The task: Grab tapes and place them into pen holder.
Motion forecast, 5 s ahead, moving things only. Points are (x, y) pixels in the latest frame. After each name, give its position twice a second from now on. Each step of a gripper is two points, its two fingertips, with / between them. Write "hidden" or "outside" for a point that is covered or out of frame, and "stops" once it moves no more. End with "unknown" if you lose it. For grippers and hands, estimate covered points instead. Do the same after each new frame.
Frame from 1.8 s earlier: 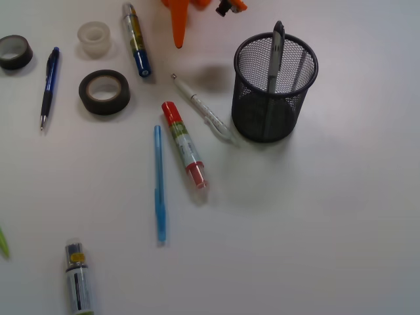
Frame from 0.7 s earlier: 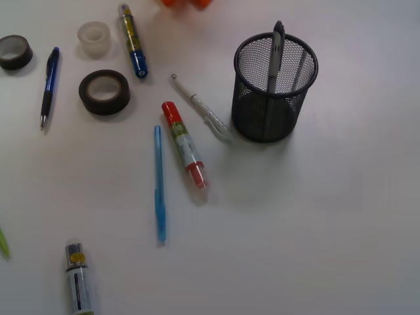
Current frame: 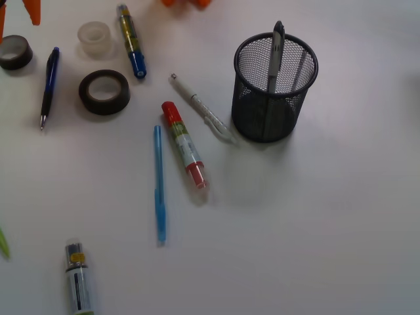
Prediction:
small black tape roll: (14, 53) (14, 53) (19, 53) (14, 48) (31, 35) (177, 23) (277, 33) (272, 62) (259, 50) (257, 61) (258, 84)
orange gripper: (1, 43)/(36, 24) (0, 46)/(3, 35) (0, 48)/(14, 47) (0, 49)/(15, 52) (26, 45)/(33, 44) (156, 34)/(167, 26) (276, 48)/(276, 38) (263, 76)/(273, 59) (220, 67)/(254, 45) (217, 76)/(259, 50) (194, 65)/(242, 43)

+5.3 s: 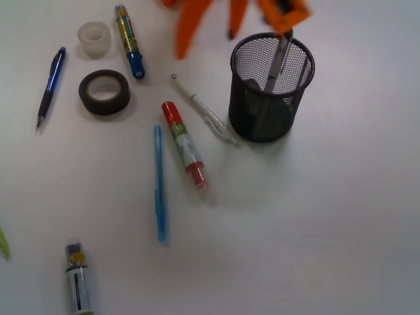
large black tape roll: (104, 92) (104, 92) (104, 92) (104, 92) (110, 93) (117, 82) (109, 25) (275, 24) (276, 62) (273, 67) (269, 72)
blue and yellow marker: (130, 41) (130, 41) (130, 41) (130, 41) (130, 41) (138, 37) stops
orange gripper: (180, 58)/(232, 39) (29, 43)/(87, 25) (45, 78)/(94, 63) (54, 108)/(102, 87) (73, 112)/(106, 91) (90, 99)/(108, 84) (76, 35)/(96, 28) (257, 41)/(270, 30) (258, 83)/(272, 68) (253, 66)/(276, 50) (248, 49)/(281, 32)

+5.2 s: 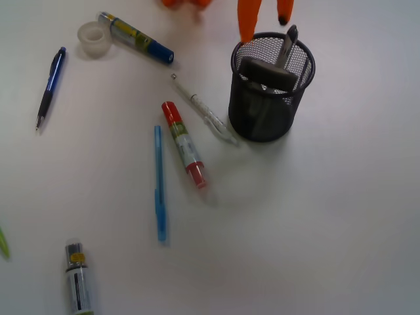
small black tape roll: (258, 98) (258, 98) (258, 98) (258, 98) (258, 98) (258, 98) (259, 101) (260, 108) stops
large black tape roll: (268, 74) (267, 74) (267, 73) (266, 73) (266, 73) (266, 73) (267, 76) (270, 84) (270, 91) (268, 94) (268, 94)
clear tape roll: (94, 38) (94, 38) (94, 38) (94, 38) (97, 46) (100, 53) (98, 59) (91, 61) (89, 45) (113, 34) (172, 52)
grey pen with black clip: (274, 81) (274, 80) (274, 80) (274, 80) (274, 80) (274, 80) (274, 76) (274, 67) (267, 69) (260, 75) (260, 76)
orange gripper: (246, 42)/(283, 24) (207, 41)/(221, 26) (168, 40)/(159, 28) (129, 39)/(96, 30) (127, 50)/(97, 38) (126, 62)/(98, 46) (121, 69)/(97, 53) (111, 72)/(93, 59) (111, 53)/(93, 44) (135, 35)/(119, 28) (184, 37)/(180, 30)

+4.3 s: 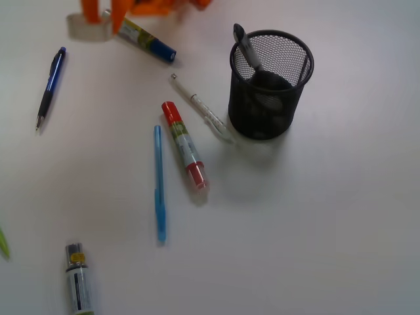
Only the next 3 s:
clear tape roll: (89, 28) (149, 45) (208, 62) (267, 79) stops
orange gripper: (115, 34)/(94, 27) (164, 37)/(156, 29) (214, 39)/(218, 31) (264, 41)/(280, 33) outside outside (171, 50)/(172, 51)

